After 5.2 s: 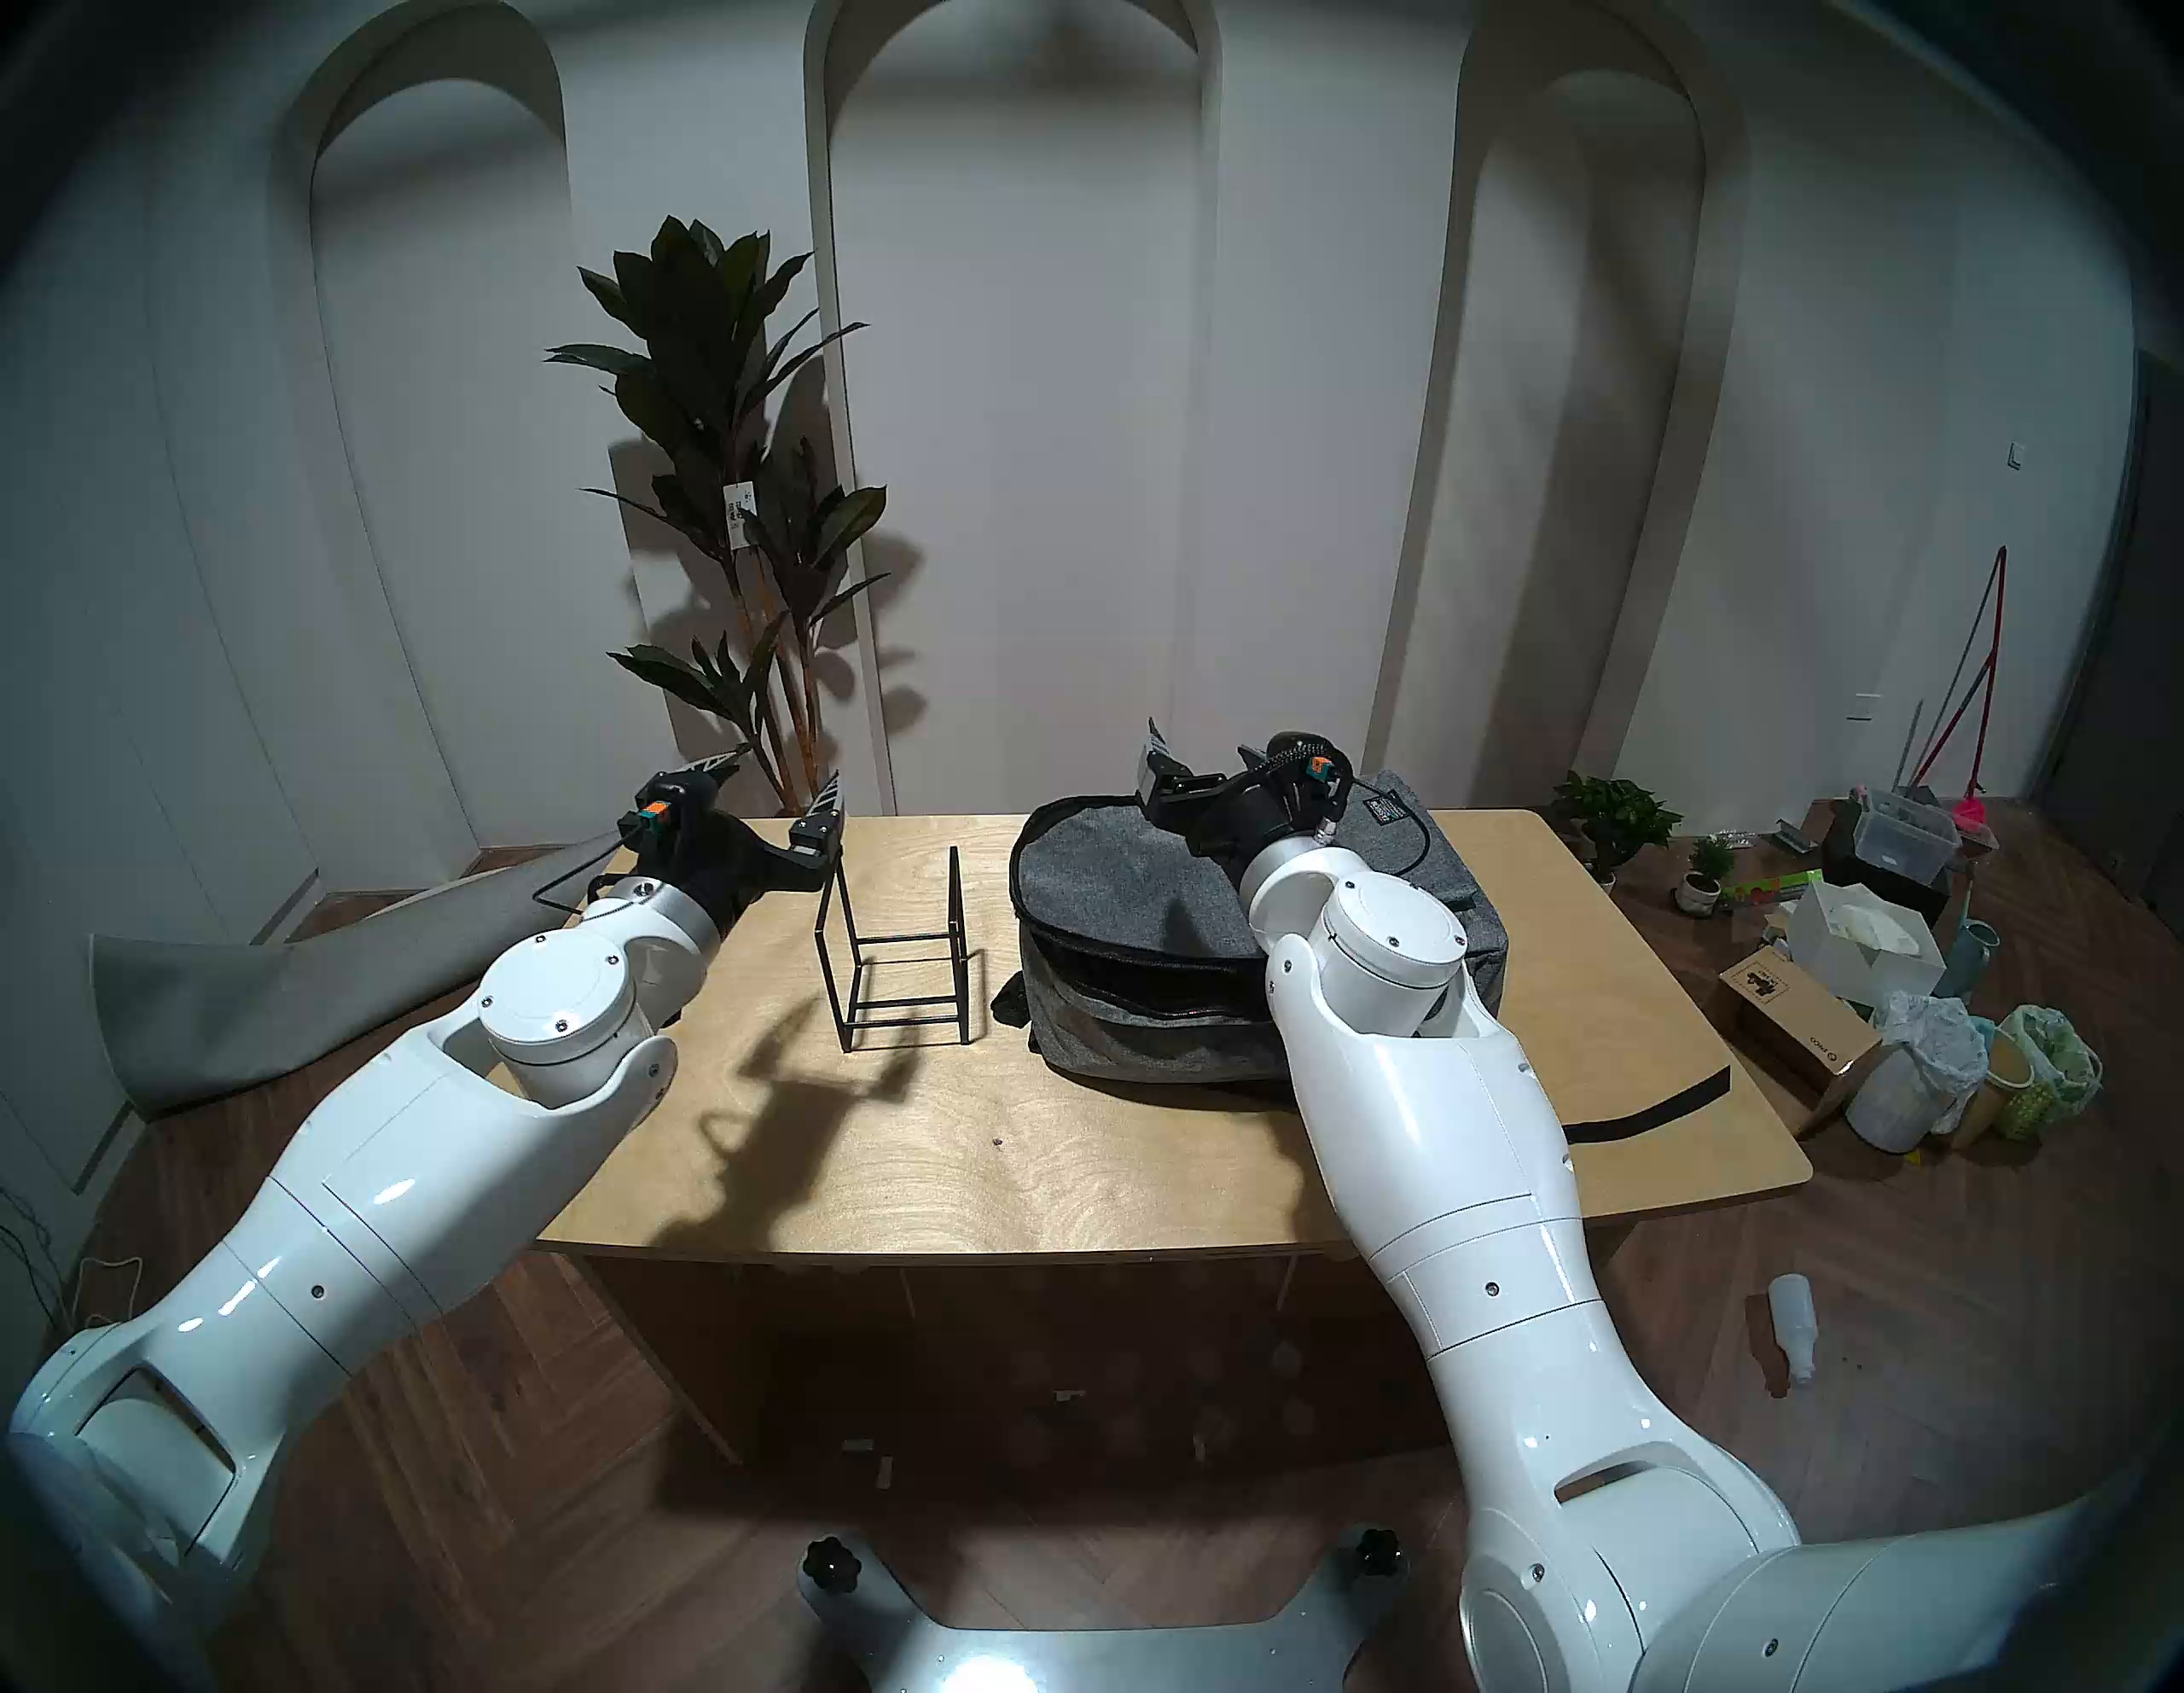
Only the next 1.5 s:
robot's left gripper: (727, 759)/(823, 780) (664, 752)/(762, 759) (658, 783)/(754, 788) (659, 785)/(755, 791)

